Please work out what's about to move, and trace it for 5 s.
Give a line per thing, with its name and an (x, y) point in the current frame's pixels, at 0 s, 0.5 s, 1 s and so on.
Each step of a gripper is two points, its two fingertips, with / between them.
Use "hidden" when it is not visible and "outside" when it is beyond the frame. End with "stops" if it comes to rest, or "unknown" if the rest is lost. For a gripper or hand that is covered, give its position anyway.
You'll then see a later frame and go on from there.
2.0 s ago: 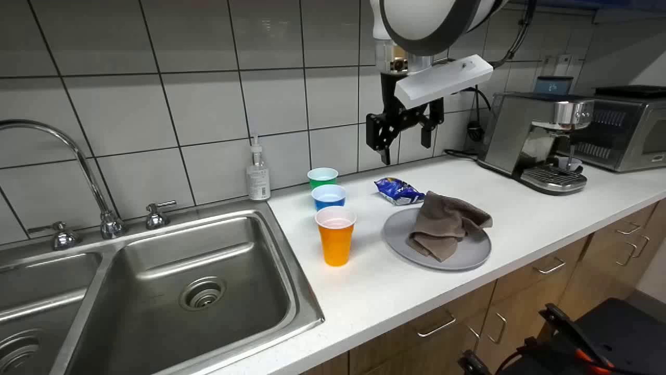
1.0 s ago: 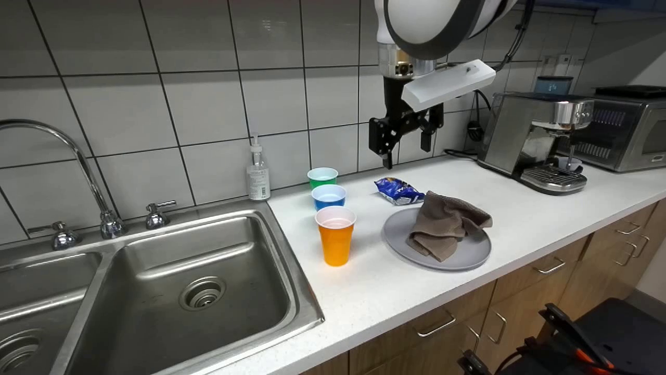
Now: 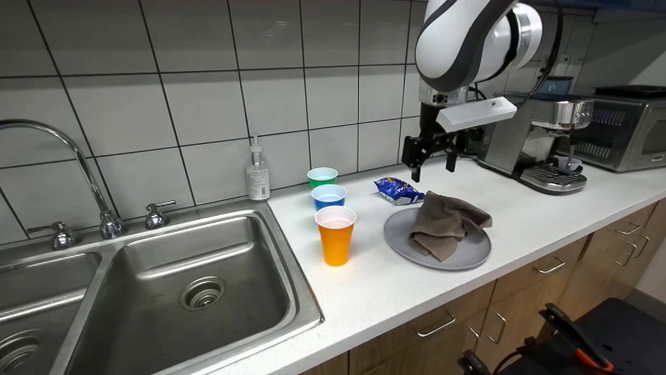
brown towel: (446, 223) (446, 223) (446, 223) (447, 225) (450, 228) (452, 230) (450, 228) (447, 225) (444, 222) (445, 206) (456, 190)
gripper: (448, 170)/(417, 180) (453, 175)/(423, 184) (457, 179)/(430, 190) (462, 195)/(435, 206) (465, 211)/(439, 223) (461, 217)/(436, 230) (455, 220)/(439, 228) (448, 222)/(445, 224) (444, 208)/(442, 209) (444, 187)/(442, 188) (457, 173)/(455, 174)

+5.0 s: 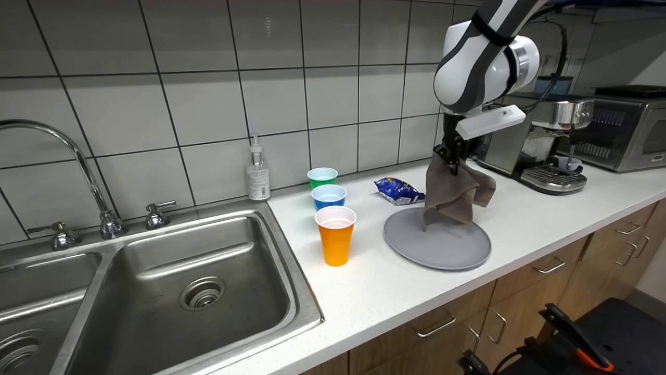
brown towel: (456, 190) (478, 179) (507, 169) (516, 177) (507, 192) (505, 206) (511, 214) stops
gripper: (457, 173)/(455, 174) (479, 159)/(477, 160) (511, 151)/(508, 152) (520, 160)/(518, 160) (512, 177)/(509, 177) (513, 192)/(510, 193) (520, 194)/(507, 195) (523, 174)/(492, 177) (506, 161)/(474, 167) (477, 158)/(447, 164) (448, 166)/(418, 172)

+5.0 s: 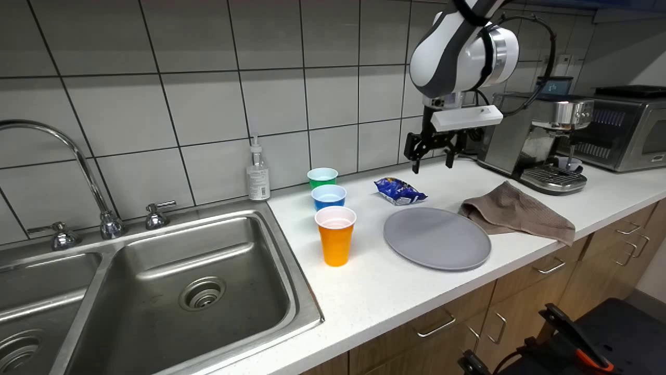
gripper: (448, 166)/(418, 172) (415, 178)/(386, 184) (399, 182)/(371, 189) (399, 183)/(370, 190) (394, 189)/(365, 197) (374, 202)/(345, 213) (366, 205)/(337, 216) (363, 210)/(336, 222) (355, 218)/(338, 226) (345, 224)/(343, 225) (339, 228)/(338, 228)

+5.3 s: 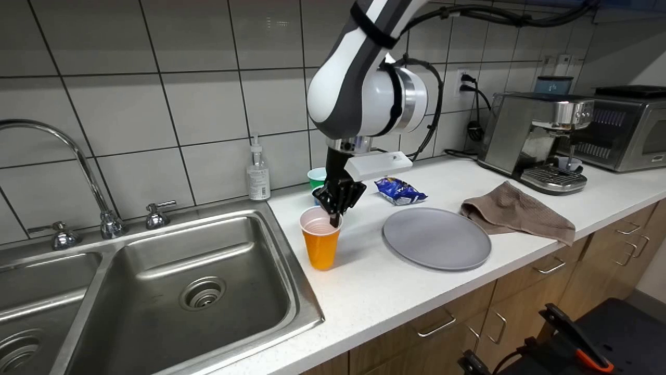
orange plastic cup: (322, 236) (329, 226) (353, 221) (377, 216) (402, 213) (417, 216) (429, 222) (434, 227) (438, 230) (442, 233) (446, 234)
gripper: (336, 224)/(334, 225) (345, 215)/(344, 215) (362, 213)/(361, 214) (388, 205)/(386, 205) (417, 203)/(416, 203) (433, 205)/(432, 205) (446, 212)/(444, 213) (450, 217)/(449, 217) (454, 220)/(453, 220) (458, 221)/(455, 222) (462, 223)/(449, 225)

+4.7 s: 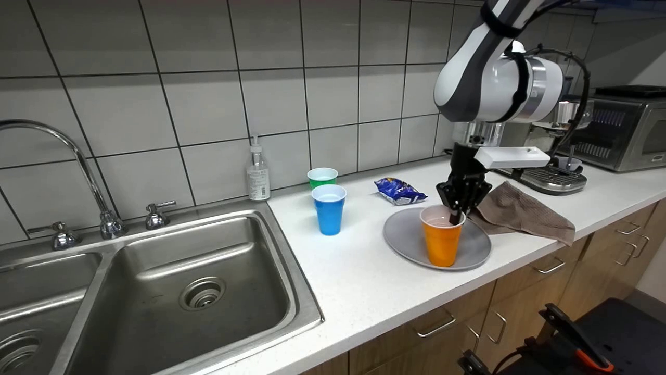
gripper: (458, 223)/(454, 224) (464, 220)/(444, 224) (467, 205)/(439, 210) (467, 182)/(439, 186) (442, 174)/(415, 179) (406, 184)/(380, 191) (383, 190)/(357, 197) (373, 185)/(347, 191) (366, 183)/(338, 188) (360, 185)/(332, 191) (359, 185)/(332, 191)

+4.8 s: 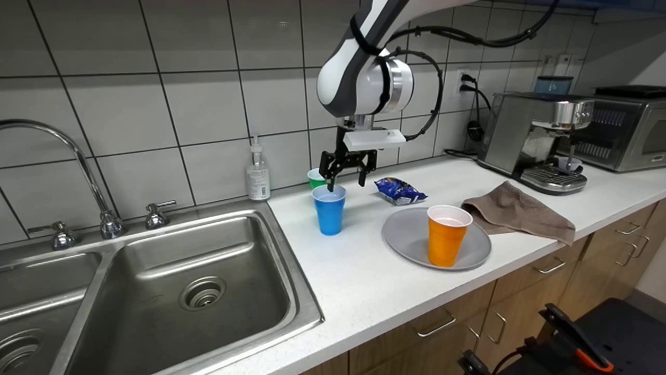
blue plastic cup: (329, 208) (329, 208) (329, 208) (329, 208) (330, 209) (331, 209) (333, 208) (338, 201) (347, 189) (363, 184) (382, 181)
gripper: (359, 185)/(332, 191) (360, 185)/(332, 191) (359, 189)/(332, 195) (360, 195)/(332, 202) (353, 200)/(342, 203) (348, 201)/(346, 202) (348, 201)/(346, 201) (353, 194)/(351, 194) (361, 181)/(360, 181) (379, 178)/(377, 178) (400, 174)/(399, 174)

